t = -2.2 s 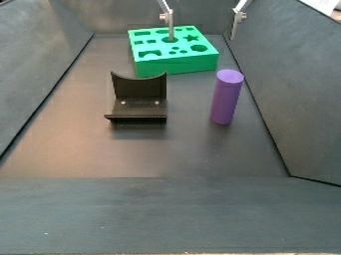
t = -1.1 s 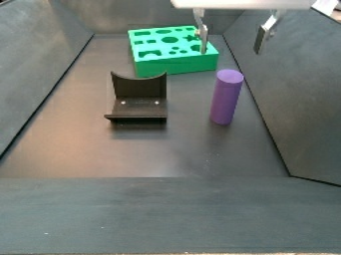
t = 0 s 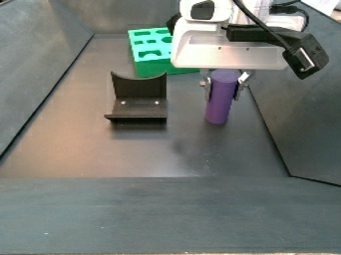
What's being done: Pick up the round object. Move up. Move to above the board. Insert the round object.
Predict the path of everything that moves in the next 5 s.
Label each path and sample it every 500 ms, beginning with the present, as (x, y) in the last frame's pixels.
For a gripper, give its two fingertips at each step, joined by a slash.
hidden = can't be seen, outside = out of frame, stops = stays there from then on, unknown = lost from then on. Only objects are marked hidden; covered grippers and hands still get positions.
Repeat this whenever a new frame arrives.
purple cylinder: (221, 96) (221, 95) (222, 93) (222, 83) (225, 57) (229, 30) (232, 3) (216, 1) hidden hidden hidden
gripper: (208, 98)/(232, 98) (211, 98)/(229, 98) (211, 98)/(229, 98) (212, 85)/(231, 85) (214, 62)/(234, 62) (217, 31)/(239, 31) outside outside outside outside outside

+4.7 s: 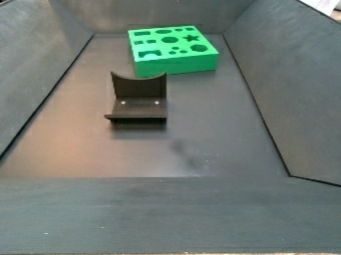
purple cylinder: hidden hidden hidden hidden (178, 1) (174, 2) (170, 7) (168, 15) (168, 22) (170, 27) (172, 32)
gripper: outside outside outside outside outside outside (162, 2)/(176, 2) (160, 13)/(173, 14) (159, 21)/(172, 22) (164, 28)/(176, 29) (164, 32)/(176, 33)

